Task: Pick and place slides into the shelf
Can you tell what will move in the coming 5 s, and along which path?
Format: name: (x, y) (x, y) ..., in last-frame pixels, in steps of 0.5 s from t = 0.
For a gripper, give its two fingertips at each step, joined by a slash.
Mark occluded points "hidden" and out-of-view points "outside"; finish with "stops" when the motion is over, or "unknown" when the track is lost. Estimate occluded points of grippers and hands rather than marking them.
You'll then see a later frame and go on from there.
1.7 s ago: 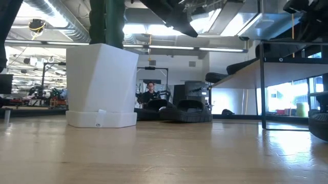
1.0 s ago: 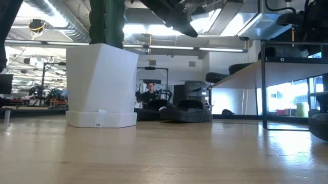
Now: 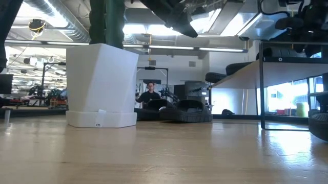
robot's left gripper: (195, 37)/(196, 37) (194, 37)/(196, 37) (194, 37)/(196, 37) (194, 38)/(196, 37) (194, 38)/(196, 37) (191, 42)/(193, 40) stops
robot's right gripper: (299, 57)/(309, 59) (298, 61)/(307, 62) (306, 46)/(319, 46) outside (274, 19)/(280, 26) (249, 44)/(253, 51) (254, 31)/(257, 39) (299, 18)/(301, 29) (302, 45)/(308, 50) (294, 57)/(300, 58) (281, 64)/(288, 63)

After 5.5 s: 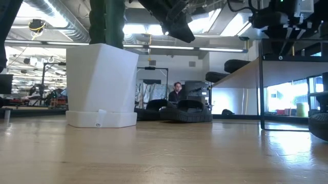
black slide sandal: (256, 61) (256, 61) (247, 65) (246, 66) (243, 68) (239, 69) (237, 71) (237, 71) (237, 71) (236, 71) (233, 71)
robot's left gripper: (190, 42)/(193, 40) (190, 43)/(193, 41) (189, 44)/(192, 42) (189, 44)/(192, 42) (188, 44)/(191, 43) (188, 45)/(190, 43) stops
robot's right gripper: (279, 57)/(286, 56) (281, 58)/(288, 57) (267, 65)/(274, 63) (264, 67)/(271, 66) (248, 66)/(255, 66) (235, 66)/(242, 66) (235, 60)/(242, 60) (270, 59)/(275, 59) (256, 70)/(262, 70) (247, 69)/(254, 68) (247, 70)/(254, 69)

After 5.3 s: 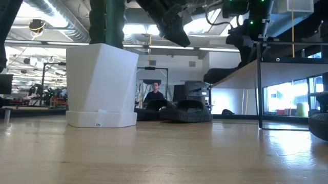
robot's left gripper: (186, 47)/(188, 45) (185, 48)/(187, 46) (183, 49)/(186, 48) (183, 49)/(185, 48) (182, 50)/(184, 49) (182, 50)/(184, 49) (182, 50)/(184, 49) (182, 50)/(184, 49) (182, 50)/(184, 49) (182, 51)/(184, 49) (165, 56)/(165, 58)
robot's right gripper: (245, 67)/(252, 66) (241, 56)/(248, 56) (242, 57)/(249, 57) (248, 48)/(255, 48) (264, 60)/(271, 59) (248, 64)/(257, 63) (246, 64)/(254, 63) (248, 64)/(256, 63) (243, 48)/(250, 48) (238, 20)/(242, 22) (238, 12)/(241, 16)

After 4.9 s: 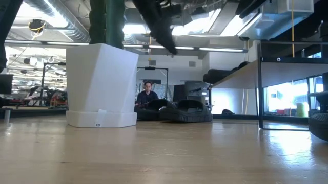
black slide sandal: (156, 110) (156, 110) (156, 110) (156, 110) (156, 110) (158, 110) (162, 97) (167, 65) (173, 33) (185, 24) (198, 29)
robot's left gripper: (175, 55)/(176, 55) (156, 64)/(155, 65) (163, 82)/(159, 84) (162, 100)/(159, 103) (164, 100)/(162, 104) (165, 103)/(165, 104) (166, 102)/(165, 103) (168, 76)/(168, 76) (172, 24)/(172, 24) (199, 6)/(199, 6) (204, 19)/(204, 19)
robot's right gripper: (238, 12)/(241, 16) (236, 12)/(240, 14) (236, 12)/(240, 15) (236, 12)/(240, 15) (236, 12)/(240, 15) (236, 12)/(240, 15) (236, 12)/(240, 15) (238, 13)/(242, 16) (238, 14)/(242, 16) (243, 9)/(250, 13) (251, 4)/(259, 10)

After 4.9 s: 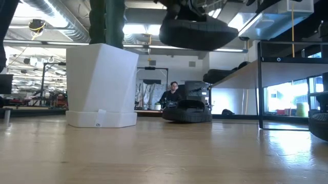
black slide sandal: (198, 30) (200, 27) (203, 24) (203, 23) (203, 23) (202, 23) (202, 22) (202, 23) (210, 24) (221, 25) (235, 41)
robot's left gripper: (204, 20)/(204, 20) (205, 17)/(205, 17) (207, 14)/(207, 14) (209, 10)/(209, 10) (208, 11)/(208, 11) (207, 12)/(207, 12) (206, 11)/(206, 11) (208, 9)/(207, 10) (207, 8)/(206, 13) (203, 11)/(203, 16) (192, 9)/(195, 8)
robot's right gripper: (250, 4)/(258, 10) (254, 6)/(262, 13) (271, 0)/(279, 9) (265, 10)/(273, 19) (247, 17)/(252, 28) (240, 18)/(245, 29) (232, 19)/(235, 28) (233, 21)/(233, 24) (232, 19)/(233, 22) (253, 18)/(254, 20) (286, 26)/(287, 28)

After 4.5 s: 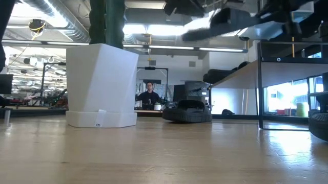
black slide sandal: (221, 25) (235, 41) (249, 57) (254, 61) (258, 61) (258, 61) (257, 61) (256, 61) stops
robot's left gripper: (203, 11)/(203, 16) (192, 9)/(195, 8) (191, 11)/(194, 10) (191, 12)/(194, 11) (191, 13)/(193, 11) (191, 13)/(193, 11) (191, 13)/(193, 11) (189, 15)/(192, 14) stops
robot's right gripper: (253, 18)/(254, 20) (286, 26)/(287, 28) (299, 45)/(301, 47) (297, 61)/(299, 62) (300, 63)/(302, 65) (299, 63)/(307, 67) (296, 61)/(307, 67) (296, 61)/(307, 67) (296, 60)/(306, 67) (317, 64)/outside (321, 55)/outside

